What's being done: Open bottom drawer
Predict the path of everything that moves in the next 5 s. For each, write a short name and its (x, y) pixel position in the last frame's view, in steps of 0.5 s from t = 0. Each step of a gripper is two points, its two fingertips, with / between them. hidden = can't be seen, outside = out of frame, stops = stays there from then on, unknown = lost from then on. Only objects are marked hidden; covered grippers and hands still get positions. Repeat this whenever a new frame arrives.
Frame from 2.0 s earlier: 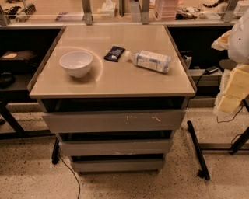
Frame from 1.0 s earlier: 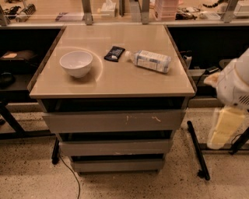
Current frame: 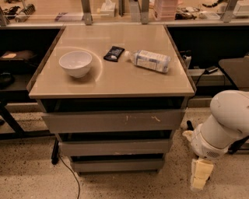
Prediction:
robot gripper with yellow fingers: (183, 133)/(194, 189) (179, 141)/(189, 193) (174, 155)/(181, 197) (171, 159)/(178, 197) (171, 160)/(178, 197) (169, 159)/(175, 197) (165, 157)/(169, 197) (164, 155)/(166, 196) (163, 155)/(165, 197) (159, 158)/(162, 197) (156, 161)/(158, 197)

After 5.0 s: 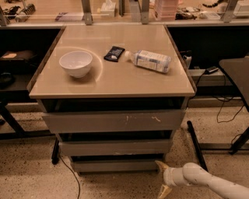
robot gripper with yellow fingers: (156, 161)/(158, 197) (154, 159)/(155, 196) (152, 158)/(152, 193) (150, 156)/(150, 190) (150, 155)/(149, 186) (149, 155)/(148, 182) (148, 157)/(146, 175) (147, 161)/(146, 172) (147, 162)/(146, 170) (147, 162)/(146, 170) (147, 164)/(146, 174)

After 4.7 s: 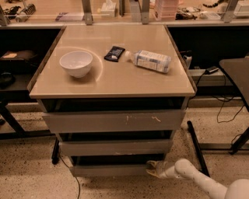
grey wooden drawer: (118, 165) (118, 167) (118, 168) (118, 170) (118, 170) (118, 170) (118, 170) (118, 170) (118, 170) (118, 170) (118, 172)
robot gripper with yellow fingers: (147, 162)/(146, 170) (147, 165)/(147, 176) (153, 175)/(154, 189) (158, 184)/(160, 197) (157, 176)/(160, 197) (156, 168)/(160, 197) (155, 166)/(158, 197) (153, 165)/(155, 197) (149, 165)/(151, 195) (147, 166)/(148, 192) (147, 172)/(147, 189)

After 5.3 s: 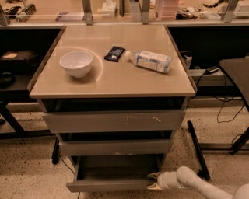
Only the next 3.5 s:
grey wooden drawer: (118, 174) (118, 174) (118, 174) (118, 175) (118, 178) (118, 181) stops
robot gripper with yellow fingers: (147, 176)/(147, 187) (148, 176)/(148, 188) (149, 176)/(148, 188) (151, 174)/(153, 195) (153, 181)/(156, 197) (155, 189)/(156, 197) (155, 190)/(157, 197) (157, 180)/(161, 197)

